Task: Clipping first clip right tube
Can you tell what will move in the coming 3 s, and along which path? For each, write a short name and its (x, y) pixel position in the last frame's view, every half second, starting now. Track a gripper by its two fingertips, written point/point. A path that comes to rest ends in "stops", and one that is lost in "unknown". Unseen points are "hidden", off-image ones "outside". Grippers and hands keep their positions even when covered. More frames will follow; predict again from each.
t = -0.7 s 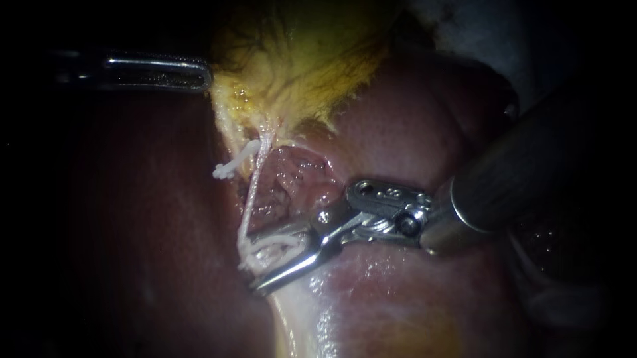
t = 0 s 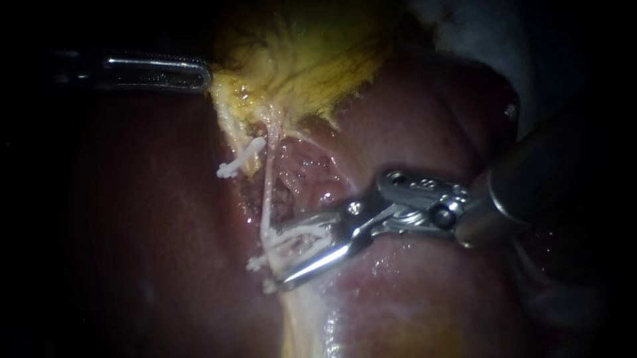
white surgical clip: (298, 247) (321, 237) (313, 231) (297, 244) (294, 270) (291, 276) (288, 271)
thin pale pink tube: (269, 195) (284, 196) stops
right gripper: (265, 241)/(277, 287) (290, 228)/(307, 274) (284, 228)/(297, 267) (264, 236)/(279, 281) (256, 262)/(279, 308) (252, 275)/(270, 307) (250, 280)/(258, 294)

